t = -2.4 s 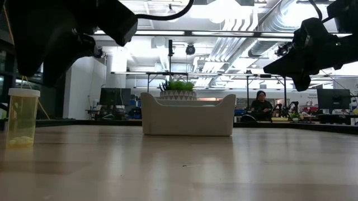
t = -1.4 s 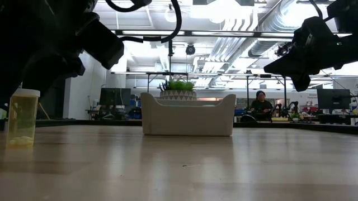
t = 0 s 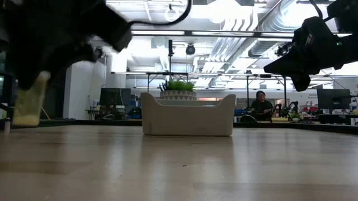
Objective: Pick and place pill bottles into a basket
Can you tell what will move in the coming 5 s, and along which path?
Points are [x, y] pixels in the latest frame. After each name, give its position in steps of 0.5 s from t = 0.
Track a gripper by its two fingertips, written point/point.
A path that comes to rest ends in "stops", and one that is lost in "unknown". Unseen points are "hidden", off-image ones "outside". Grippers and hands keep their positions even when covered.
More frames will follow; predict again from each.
yellow translucent pill bottle: [31, 98] [115, 77] [165, 77] [164, 99] [164, 104] hidden hidden hidden hidden hidden hidden
robot's left gripper: [42, 100]/[25, 97] [144, 62]/[145, 56] [164, 77]/[168, 73] [162, 98]/[165, 99] [163, 100]/[167, 100] [163, 100]/[167, 99] [142, 76]/[151, 68] [127, 47]/[127, 28] outside outside outside
robot's right gripper: [263, 69]/[263, 69] [264, 70]/[264, 70] [264, 71]/[264, 71] [265, 73]/[265, 73] [265, 74]/[265, 74] [265, 75]/[265, 75] [265, 76]/[265, 76] [265, 75]/[265, 76] [265, 75]/[265, 76] [267, 79]/[267, 79] [267, 80]/[267, 81]

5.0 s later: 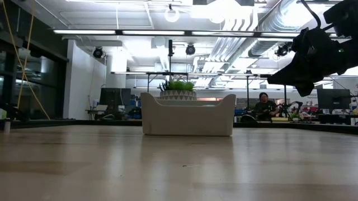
white pill bottle: hidden hidden hidden hidden hidden [109, 58] [149, 74] [154, 91] [157, 102] hidden hidden
white plastic basket: [188, 114] [188, 114] [188, 114] [188, 114] [188, 114] [188, 114] [187, 114] [185, 113] [183, 113] [180, 115] [179, 115]
robot's left gripper: outside outside outside outside outside [121, 56]/[127, 49] [154, 83]/[162, 78] [152, 106]/[161, 103] [153, 106]/[164, 102] [188, 59]/[199, 47] outside
robot's right gripper: [267, 80]/[267, 81] [267, 80]/[267, 81] [267, 81]/[267, 81] [267, 81]/[267, 81] [267, 81]/[267, 81] [267, 81]/[267, 81] [267, 81]/[267, 82] [268, 85]/[268, 85] [268, 85]/[268, 85] [268, 85]/[268, 85] [268, 50]/[268, 50]

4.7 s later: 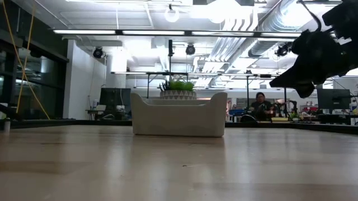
robot's left gripper: outside outside [118, 1]/outside [96, 14]/[95, 13] [89, 35]/[88, 34] [86, 30]/[85, 29] [87, 35]/[84, 31] [89, 43]/[83, 35] stops
robot's right gripper: [269, 84]/[269, 84] [267, 45]/[267, 45] [274, 31]/[274, 31] [278, 34]/[278, 34] [281, 40]/[281, 40] [284, 42]/[284, 42] [281, 45]/[281, 45] stops

